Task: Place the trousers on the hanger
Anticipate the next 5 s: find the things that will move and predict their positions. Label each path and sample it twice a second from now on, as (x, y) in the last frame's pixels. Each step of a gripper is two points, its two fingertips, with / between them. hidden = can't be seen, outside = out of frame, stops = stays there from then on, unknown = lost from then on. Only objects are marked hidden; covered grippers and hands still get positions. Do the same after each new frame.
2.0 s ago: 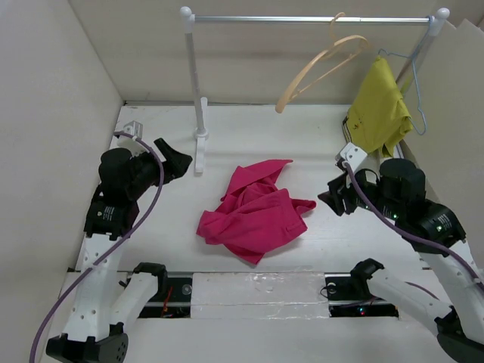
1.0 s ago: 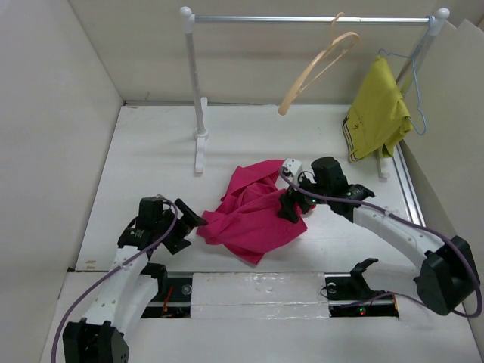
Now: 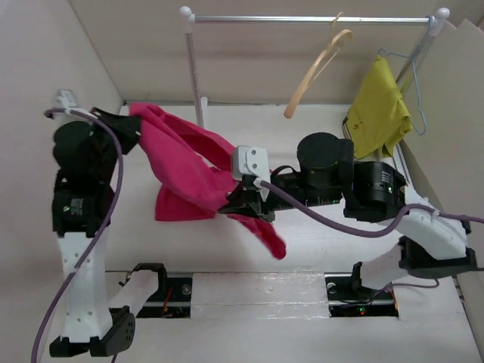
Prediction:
pink trousers: (198, 175) (224, 202) (269, 212) (269, 212) (265, 209) (250, 200) (242, 200) (242, 200) (253, 202) (281, 206) (281, 207)
robot's left gripper: (136, 117)/(138, 115) (151, 108)/(164, 99) (184, 157)/(209, 146) (150, 201)/(166, 181) (165, 181)/(166, 180) (138, 140)/(151, 133) (152, 167)/(177, 156) (233, 183)/(257, 182) (221, 185)/(246, 181) (212, 185)/(239, 180) (165, 199)/(178, 185)
robot's right gripper: (218, 206)/(218, 206) (290, 152)/(290, 152) (341, 174)/(362, 172) (283, 234)/(292, 223) (266, 237)/(273, 225) (275, 240)/(282, 230) (297, 211)/(312, 201) (332, 206)/(350, 205) (336, 211)/(336, 211) (383, 203)/(390, 205) (347, 194)/(347, 194)

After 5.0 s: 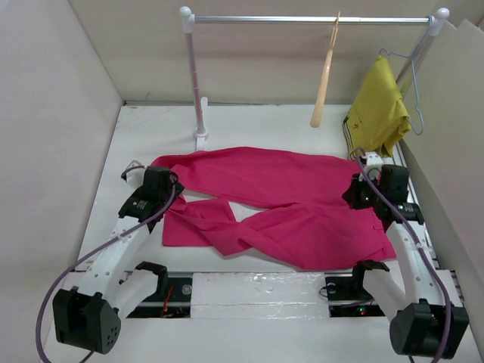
pink trousers: (281, 207) (280, 207) (279, 207) (270, 203) (266, 200) (266, 200) (265, 199) (263, 195) (258, 202) stops
robot's left gripper: (163, 201)/(176, 186) (147, 217)/(155, 199) (145, 194)/(146, 192) (113, 147)/(125, 133) (155, 189)/(171, 175) (174, 222)/(184, 206) (166, 190)/(167, 188) (132, 184)/(134, 182) (118, 227)/(126, 206) (148, 182)/(162, 166) (167, 186)/(181, 171)
robot's right gripper: (343, 195)/(343, 195) (307, 216)/(308, 215) (286, 218)/(287, 217) (281, 220)/(286, 215) (270, 223)/(270, 223) (272, 228)/(276, 222) (294, 232)/(298, 229) (295, 225)/(299, 223) (309, 224)/(315, 221) (347, 188)/(364, 190) (363, 192)/(377, 200)

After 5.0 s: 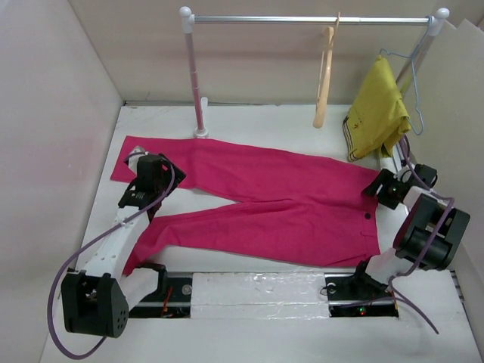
pink trousers: (257, 203) (269, 202) (281, 202) (283, 202) (283, 202) (283, 202) (282, 202) (283, 196) stops
robot's left gripper: (167, 186)/(181, 172) (163, 186)/(178, 172) (159, 198)/(174, 183) (148, 177)/(163, 163) (139, 167)/(154, 152) (144, 175)/(161, 160) (145, 181)/(162, 167) (142, 187)/(159, 172) (150, 207)/(163, 191) (150, 219)/(160, 201) (143, 228)/(152, 209)
robot's right gripper: (363, 192)/(375, 199) (389, 180)/(389, 180) (367, 169)/(374, 171) (232, 218)/(235, 210) (189, 232)/(193, 219) (187, 226)/(191, 215) (189, 218)/(189, 218) (204, 171)/(208, 165) (223, 190)/(223, 190) (253, 226)/(253, 226) (262, 229)/(262, 229)

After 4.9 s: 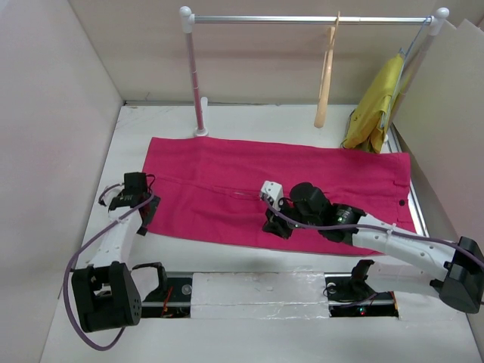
robot's left gripper: (144, 227)/(153, 208) (145, 236)/(151, 220) (145, 228)/(146, 226) (114, 204)/(115, 202) (135, 197)/(136, 196) (157, 188)/(159, 186) (158, 191)/(160, 189) (165, 198)/(167, 197) (171, 199)/(173, 198) (170, 192)/(172, 191) (173, 191)/(175, 190)
robot's right gripper: (262, 229)/(262, 229) (270, 228)/(270, 227) (279, 223)/(279, 222) (284, 235)/(291, 225) (329, 213)/(342, 212) (383, 217)/(393, 224) (384, 205)/(384, 205) (397, 201)/(408, 208) (393, 238)/(399, 246) (396, 243)/(400, 249) (403, 229)/(403, 229)

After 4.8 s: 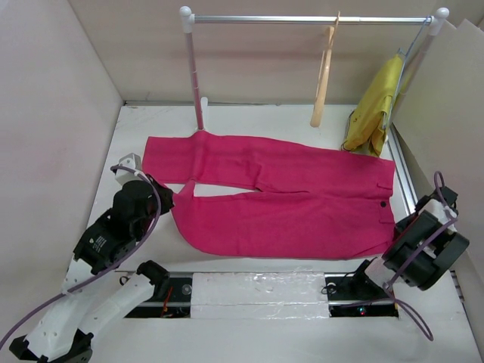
pink trousers: (278, 197) (281, 195) (280, 194) (279, 194) (277, 192) (271, 190) (267, 186) (265, 179) (270, 167) stops
robot's left gripper: (170, 191)/(172, 190) (182, 195)/(185, 194) (178, 193)/(180, 192) (174, 192)/(176, 192) (159, 188)/(161, 187) (110, 186)/(112, 185) (126, 185)/(129, 183) (130, 174)/(132, 172) (151, 127)/(154, 125) (130, 165)/(150, 154) (138, 185)/(152, 170)
robot's right gripper: (397, 240)/(397, 240) (413, 217)/(416, 220) (402, 235)/(409, 243) (403, 227)/(409, 233) (400, 231)/(400, 231) (408, 222)/(408, 222) (413, 198)/(413, 198) (404, 168)/(404, 168) (397, 148)/(398, 149) (389, 153)/(397, 157) (354, 191)/(368, 197)

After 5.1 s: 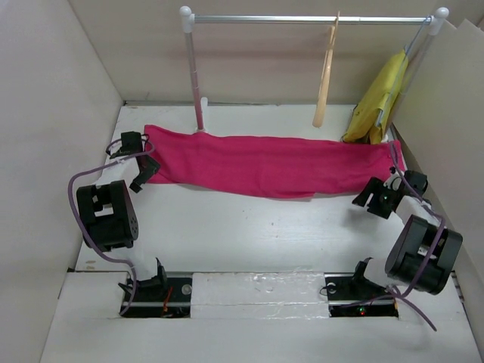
pink trousers: (271, 164) (271, 164) (272, 168) (280, 177) (280, 177) (277, 177) (268, 183) (251, 198) stops
robot's left gripper: (141, 187)/(154, 174) (145, 186)/(146, 185) (119, 200)/(120, 199) (137, 198)/(149, 184) (141, 189)/(149, 180) (145, 179)/(146, 177) (128, 203)/(129, 202) (108, 214)/(114, 204) (125, 211)/(130, 203) (126, 206)/(127, 205) (109, 207)/(110, 206)
robot's right gripper: (353, 201)/(367, 208) (360, 185)/(364, 189) (374, 190)/(374, 190) (377, 209)/(377, 209) (376, 207)/(376, 207) (372, 207)/(372, 207) (364, 213)/(364, 213) (360, 214)/(360, 214) (358, 209)/(358, 209) (358, 209)/(358, 209) (360, 204)/(360, 204)

